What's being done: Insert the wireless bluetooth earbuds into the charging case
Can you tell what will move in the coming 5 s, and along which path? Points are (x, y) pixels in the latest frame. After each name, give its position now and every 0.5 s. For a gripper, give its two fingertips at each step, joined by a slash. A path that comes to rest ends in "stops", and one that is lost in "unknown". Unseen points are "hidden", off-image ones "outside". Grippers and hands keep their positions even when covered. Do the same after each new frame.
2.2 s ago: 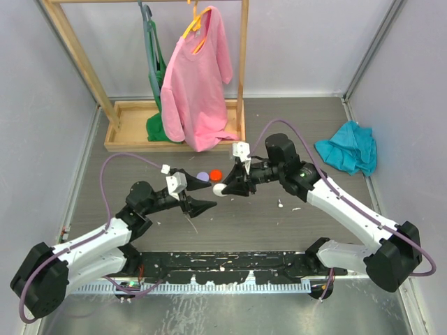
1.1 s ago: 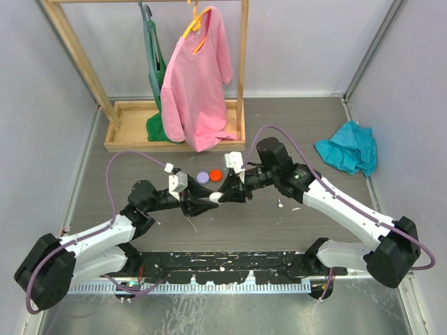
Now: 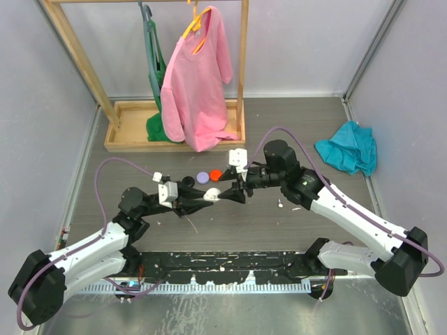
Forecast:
white wireless earbud: (280, 204) (280, 204) (280, 204) (280, 204) (280, 204) (276, 205) (257, 207) (246, 209) (251, 208) (260, 204) (265, 201)
robot's left gripper: (212, 195)/(213, 201) (208, 198)/(209, 203) (205, 197)/(206, 202) stops
robot's right gripper: (218, 195)/(219, 179) (219, 186)/(226, 167) (241, 182)/(258, 174) (267, 196)/(284, 196) (277, 200)/(285, 201) (278, 203)/(280, 203) (250, 202)/(252, 201) (243, 209)/(248, 207) (249, 210)/(256, 205) (259, 206)/(268, 200) (264, 195)/(276, 190)

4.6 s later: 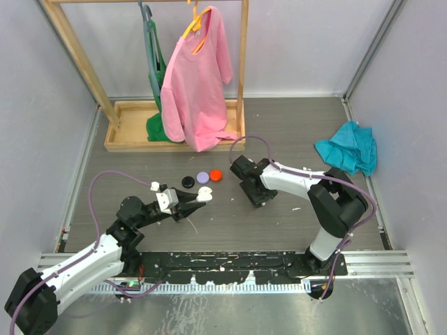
robot's right gripper: (262, 204)/(271, 198) (264, 192)/(277, 187) (266, 191)/(278, 187) (263, 197)/(274, 194) (264, 203)/(275, 199) (262, 196)/(271, 195) (264, 199)/(270, 198) (264, 195)/(268, 195) (238, 175)/(242, 174) (218, 178)/(221, 176) (202, 185)/(206, 182)

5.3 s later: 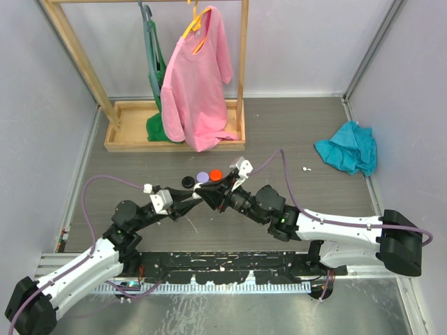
robot's right gripper: (196, 188)/(199, 185) (197, 189)/(200, 186) (195, 192)/(198, 189) (193, 195)/(200, 188) (201, 184)/(213, 174) (250, 163)/(266, 161) (285, 164)/(300, 167) (296, 154)/(310, 160) (297, 161)/(310, 167) (297, 167)/(307, 172) (300, 166)/(310, 170)

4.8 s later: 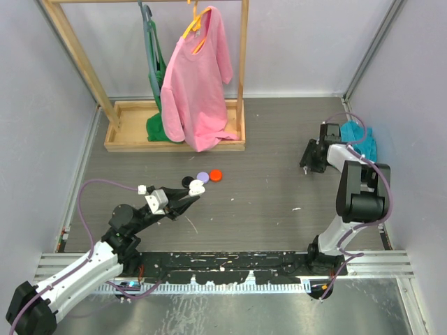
white wireless earbud: (305, 170) (305, 170) (304, 171) (293, 175) hidden hidden hidden hidden hidden hidden hidden
robot's right gripper: (301, 166)/(311, 170) (300, 167)/(309, 169) (303, 167)/(306, 168) (291, 173)/(294, 174) (257, 161)/(260, 161) (227, 162)/(230, 162) (199, 177)/(201, 175) (191, 184)/(193, 182) (189, 185)/(191, 183) (190, 186)/(193, 184) (192, 187)/(201, 180)

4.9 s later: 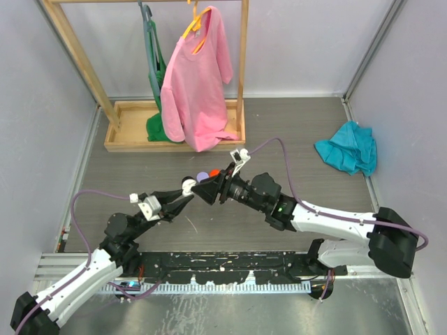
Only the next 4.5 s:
white round charging case: (189, 188) (195, 195) (198, 197) (199, 196) (197, 195) (195, 194) (198, 192) stops
robot's left gripper: (189, 189)/(192, 193) (195, 194)/(198, 199) (198, 197)/(200, 202) (199, 193)/(201, 198) (197, 184)/(200, 187) (193, 196)/(196, 195) (195, 193)/(203, 189) (179, 193)/(194, 186) (136, 187)/(159, 179) (109, 196)/(132, 191)
robot's right gripper: (192, 187)/(200, 181) (194, 186)/(202, 172) (195, 203)/(199, 189) (203, 204)/(206, 187) (221, 192)/(233, 177) (238, 186)/(255, 176) (243, 180)/(262, 173) (246, 177)/(267, 170) (267, 172)/(292, 171) (289, 167)/(316, 169)

